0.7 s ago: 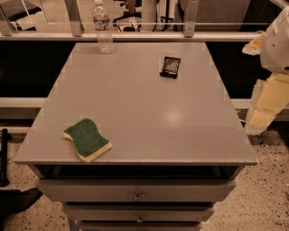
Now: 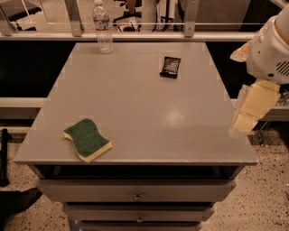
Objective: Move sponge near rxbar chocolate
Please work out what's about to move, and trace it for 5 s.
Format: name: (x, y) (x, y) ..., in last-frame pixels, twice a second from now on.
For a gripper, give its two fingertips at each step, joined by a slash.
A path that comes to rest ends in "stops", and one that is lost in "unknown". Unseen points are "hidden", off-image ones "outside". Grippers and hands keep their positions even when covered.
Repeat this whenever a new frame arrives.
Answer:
green and yellow sponge: (88, 140) (88, 140) (88, 140) (88, 140) (88, 140) (88, 140) (88, 140) (88, 140) (87, 139) (95, 130) (121, 109)
robot gripper: (235, 134)/(233, 57) (198, 137)/(203, 66) (160, 141)/(174, 75) (156, 141)/(171, 76) (138, 146)/(157, 82) (114, 151)/(136, 90) (94, 160)/(120, 99) (79, 163)/(106, 110) (75, 158)/(96, 119) (84, 148)/(100, 117) (112, 126)/(127, 97)

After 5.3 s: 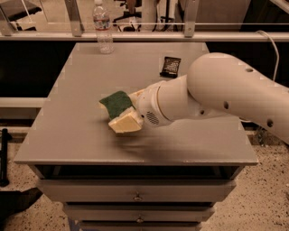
green and yellow sponge: (121, 109) (149, 96) (177, 83) (198, 71) (208, 65) (209, 67) (203, 70) (201, 70) (201, 70) (199, 70) (194, 71)
robot gripper: (112, 126)/(127, 97) (140, 113)/(155, 86) (168, 99)/(183, 74) (189, 87)/(204, 64) (200, 78)/(213, 59) (201, 78)/(213, 60) (195, 79)/(207, 62) (194, 79)/(206, 62) (194, 78)/(205, 62) (190, 80)/(203, 62) (178, 86)/(196, 63)

